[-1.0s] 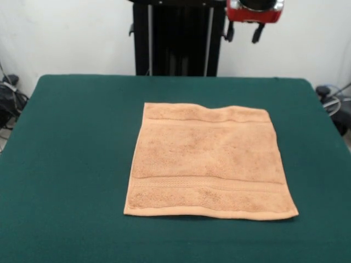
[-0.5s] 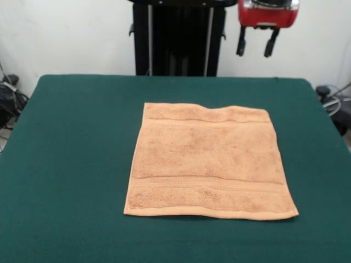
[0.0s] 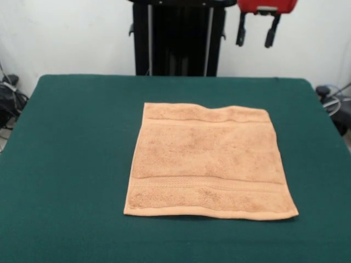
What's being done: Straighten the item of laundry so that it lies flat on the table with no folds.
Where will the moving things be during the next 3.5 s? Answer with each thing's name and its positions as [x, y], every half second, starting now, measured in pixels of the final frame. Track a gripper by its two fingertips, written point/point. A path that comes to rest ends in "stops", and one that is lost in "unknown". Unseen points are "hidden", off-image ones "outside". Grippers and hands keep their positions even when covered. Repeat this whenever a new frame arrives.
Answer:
gripper: [266, 47]/[245, 46] [256, 44]/[235, 43] [240, 45]/[219, 44] [232, 45]/[212, 43] stops

